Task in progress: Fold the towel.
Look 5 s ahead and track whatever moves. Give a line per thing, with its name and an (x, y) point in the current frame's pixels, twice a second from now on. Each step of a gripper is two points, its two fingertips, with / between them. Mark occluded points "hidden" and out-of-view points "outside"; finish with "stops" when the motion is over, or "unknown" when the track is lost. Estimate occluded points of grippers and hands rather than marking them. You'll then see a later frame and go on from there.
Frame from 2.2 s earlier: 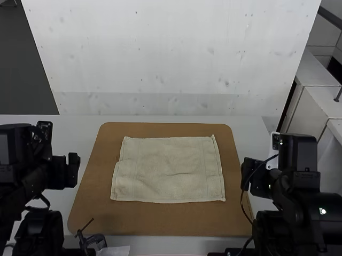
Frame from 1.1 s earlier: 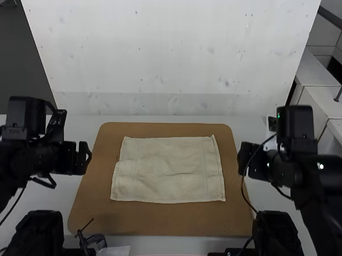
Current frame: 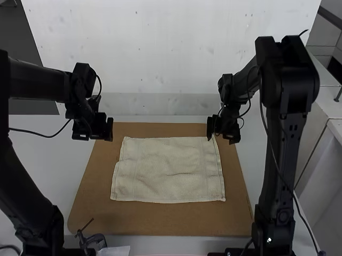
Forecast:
beige towel: (169, 170) (169, 170) (169, 170) (169, 170) (169, 169) (169, 169) (169, 156) (169, 148) (169, 155) (170, 162) (170, 167)
left gripper: (112, 141)/(88, 140) (118, 142)/(96, 140) (125, 142)/(104, 140) (132, 142)/(112, 140) (131, 141)/(120, 139) (130, 139)/(128, 138) (128, 127)/(126, 126) (125, 123)/(123, 122) (123, 138)/(121, 137) (121, 153)/(119, 152) (121, 164)/(118, 163)
right gripper: (208, 141)/(230, 144) (208, 141)/(223, 143) (207, 141)/(216, 141) (207, 141)/(209, 140) (208, 141)/(211, 140) (209, 141)/(212, 140) (208, 127)/(211, 127) (207, 118)/(210, 117) (212, 133)/(215, 131) (216, 145)/(219, 144) (217, 155)/(220, 154)

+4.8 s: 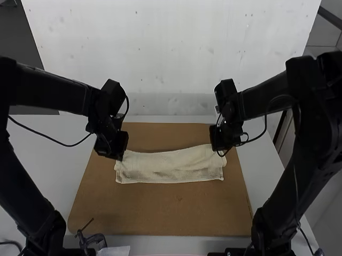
beige towel: (170, 166) (170, 169) (170, 168) (170, 167) (170, 166) (170, 168) (170, 169) (172, 169) (176, 168) (200, 167) (205, 164)
left gripper: (122, 161)/(120, 160) (118, 169)/(116, 168) (120, 167)/(117, 166) (122, 164)/(120, 163) (123, 161)/(121, 160) (124, 165)/(112, 163) (124, 165)/(101, 164) (124, 154)/(100, 154) (123, 151)/(99, 152) (123, 151)/(98, 151) (121, 151)/(96, 152)
right gripper: (216, 152)/(219, 151) (219, 161)/(221, 160) (219, 160)/(221, 160) (218, 158)/(221, 158) (218, 158)/(221, 158) (216, 160)/(219, 159) (214, 163)/(222, 163) (214, 170)/(226, 171) (221, 171)/(226, 171) (246, 172)/(248, 171) (231, 160)/(234, 159)

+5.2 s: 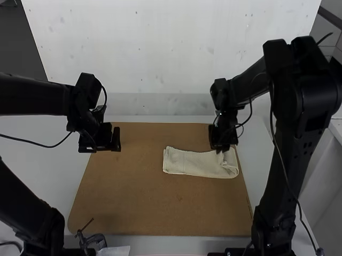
beige towel: (202, 163) (193, 159) (188, 158) (188, 159) (187, 159) (186, 159) stops
left gripper: (120, 151)/(95, 153) (113, 153)/(88, 154) (109, 155)/(84, 156) (110, 156)/(85, 157) (111, 157)/(86, 158) (111, 160)/(86, 161) (111, 161)/(86, 162) (111, 161)/(86, 163) (111, 160)/(85, 162) (110, 158)/(85, 161) (108, 151)/(83, 156)
right gripper: (218, 154)/(221, 153) (187, 151)/(190, 150) (170, 150)/(173, 149) (171, 145)/(174, 144) (173, 142)/(176, 141) (167, 141)/(170, 140) (166, 136)/(169, 135) (163, 157)/(167, 156) (167, 150)/(177, 149) (172, 135)/(191, 134) (203, 131)/(224, 133)

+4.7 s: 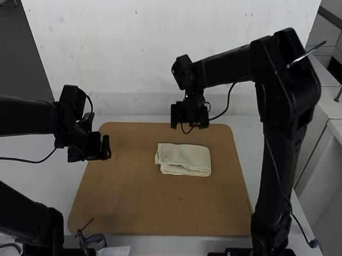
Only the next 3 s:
left gripper: (110, 157)/(84, 161) (107, 147)/(81, 153) (101, 135)/(80, 140) (87, 114)/(79, 112) (79, 134)/(72, 134) (80, 155)/(74, 153) (82, 159)/(75, 157)
right gripper: (174, 129)/(197, 128) (223, 132)/(242, 136) (239, 147)/(247, 148) (245, 144)/(251, 144) (245, 147)/(251, 147) (245, 161)/(251, 161) (244, 167)/(250, 166)

